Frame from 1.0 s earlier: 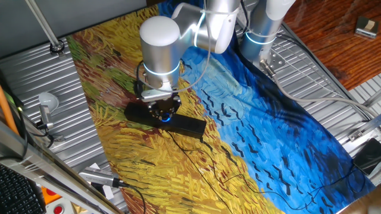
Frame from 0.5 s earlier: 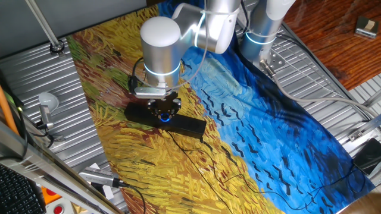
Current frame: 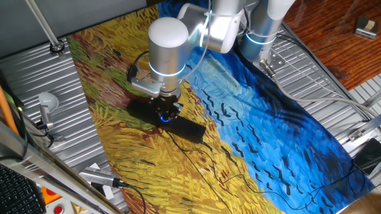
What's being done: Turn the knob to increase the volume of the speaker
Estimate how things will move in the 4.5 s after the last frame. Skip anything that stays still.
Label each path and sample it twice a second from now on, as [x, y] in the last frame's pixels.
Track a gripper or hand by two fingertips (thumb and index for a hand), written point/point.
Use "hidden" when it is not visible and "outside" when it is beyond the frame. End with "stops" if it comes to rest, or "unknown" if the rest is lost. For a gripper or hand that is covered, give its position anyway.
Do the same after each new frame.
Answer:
small dark gray box: [367, 27] [367, 27] [367, 27] [366, 27] [367, 27] [366, 27] [365, 27] [361, 27] stops
human hand: outside outside outside [365, 29]/[364, 21] outside outside [359, 26]/[353, 35] [360, 26]/[356, 39] [361, 26]/[358, 41] [362, 26]/[360, 42]
gripper: [168, 118]/[163, 116] [167, 119]/[163, 115] [166, 120]/[164, 114] [166, 120]/[164, 113] [167, 119]/[164, 110] [168, 114]/[164, 109] [169, 112]/[165, 109] [162, 102]/[161, 101] [150, 91]/[145, 90] [150, 90]/[145, 89]

